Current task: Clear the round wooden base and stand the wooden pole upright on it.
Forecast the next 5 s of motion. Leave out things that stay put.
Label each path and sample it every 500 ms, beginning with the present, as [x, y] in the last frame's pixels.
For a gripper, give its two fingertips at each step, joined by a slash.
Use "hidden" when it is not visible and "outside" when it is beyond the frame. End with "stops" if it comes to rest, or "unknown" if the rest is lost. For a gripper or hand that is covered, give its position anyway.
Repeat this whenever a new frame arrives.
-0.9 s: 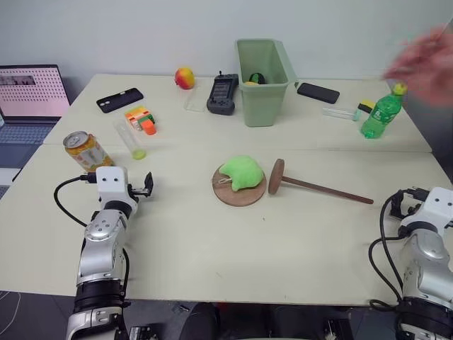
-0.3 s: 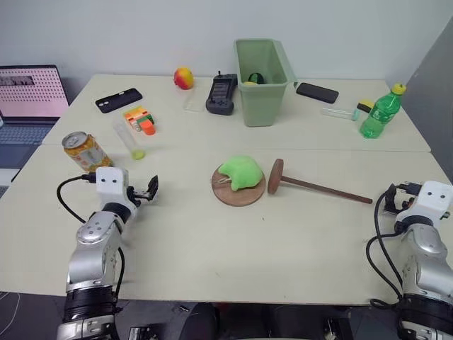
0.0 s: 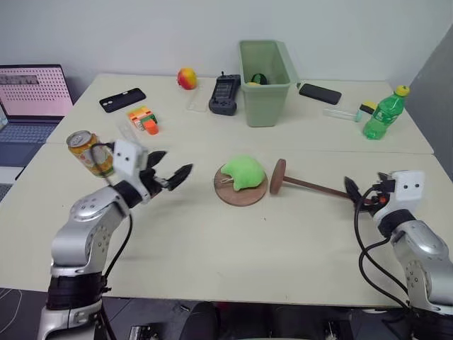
green plush toy: [242, 172] [244, 170] [251, 168] [212, 159] [106, 194] [37, 172] [50, 169] [62, 177] [69, 181] stops
left gripper: [193, 164]/[167, 152] [240, 179]/[224, 160] [253, 177]/[244, 160] [216, 166]/[203, 156] [116, 198]/[100, 196] [48, 176]/[31, 176] [61, 172]/[43, 172] [65, 174]/[30, 176] [90, 189]/[51, 186] [206, 186]/[183, 164] [252, 205]/[242, 169]
right gripper: [345, 176]/[378, 172] [303, 195]/[331, 181] [294, 198]/[322, 183] [283, 197]/[306, 179] [254, 192]/[270, 168] [247, 193]/[261, 166] [246, 213]/[254, 175] [249, 216]/[255, 177] [257, 212]/[265, 178] [303, 197]/[318, 169] [308, 201]/[318, 174]

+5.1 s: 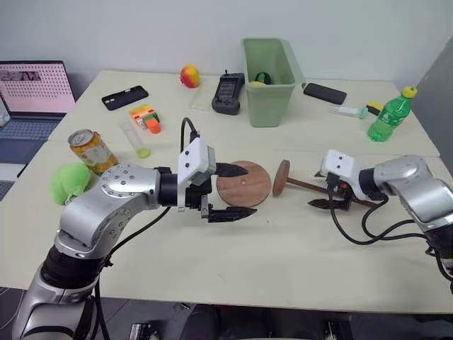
green plush toy: [69, 182] [69, 182] [66, 183] [66, 183] [70, 182] [65, 187] [65, 187] [65, 187] [65, 187] [65, 187] [59, 193]
wooden pole with disc top: [309, 185] [309, 185] [309, 173] [276, 127] [234, 95] [236, 113] [234, 114] [231, 115] [239, 125] [234, 130] [229, 127]
left gripper: [257, 210]/[248, 172] [254, 207]/[243, 170] [249, 203]/[238, 167] [233, 204]/[213, 176] [216, 216]/[185, 195] [216, 215]/[183, 195] [217, 216]/[183, 195] [217, 216]/[183, 195] [217, 217]/[183, 196] [214, 220]/[181, 199] [211, 222]/[178, 202]
right gripper: [307, 203]/[314, 176] [308, 197]/[311, 177] [307, 179]/[309, 171] [272, 138]/[276, 132] [227, 112]/[232, 107] [230, 125]/[236, 123] [227, 126]/[233, 124] [225, 127]/[231, 124] [230, 139]/[236, 135] [226, 144]/[233, 140] [222, 142]/[228, 138]

